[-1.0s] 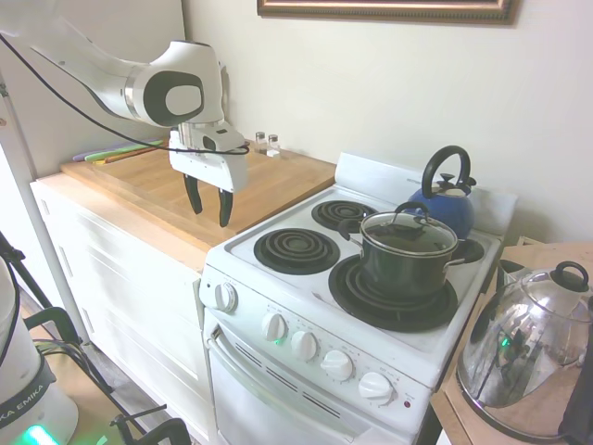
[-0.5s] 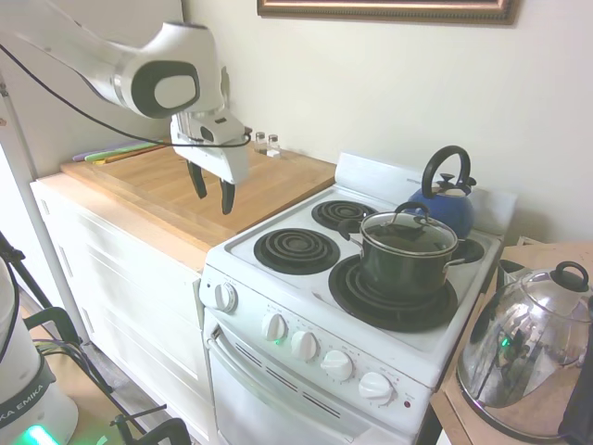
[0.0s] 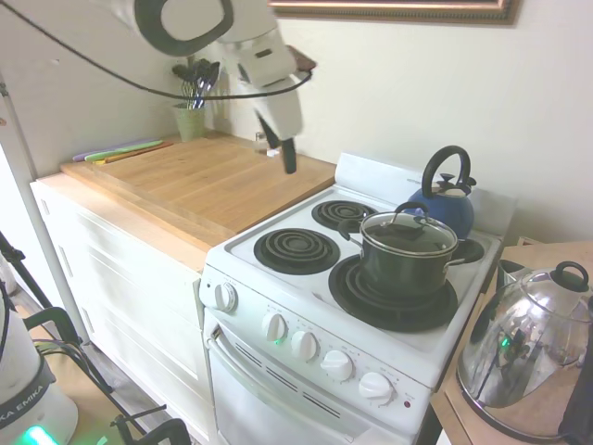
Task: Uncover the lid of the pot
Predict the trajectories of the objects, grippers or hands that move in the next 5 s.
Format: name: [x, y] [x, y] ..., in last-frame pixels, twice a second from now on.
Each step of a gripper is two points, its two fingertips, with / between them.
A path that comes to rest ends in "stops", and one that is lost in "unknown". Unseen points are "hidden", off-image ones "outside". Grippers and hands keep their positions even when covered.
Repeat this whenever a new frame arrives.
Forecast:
glass pot lid with black handle: [409, 231] [409, 231] [409, 231] [409, 231] [409, 231] [409, 230] [413, 213] [372, 193] [301, 177] [229, 162] [217, 168]
gripper: [286, 169]/[268, 147] [379, 184]/[364, 158] [400, 199]/[385, 176] [410, 209]/[395, 186] [408, 212]/[399, 199] [404, 213]/[402, 209] [409, 204]/[409, 204] [333, 116]/[333, 116] [204, 103]/[204, 103] [212, 141]/[212, 141] [214, 166]/[214, 166]

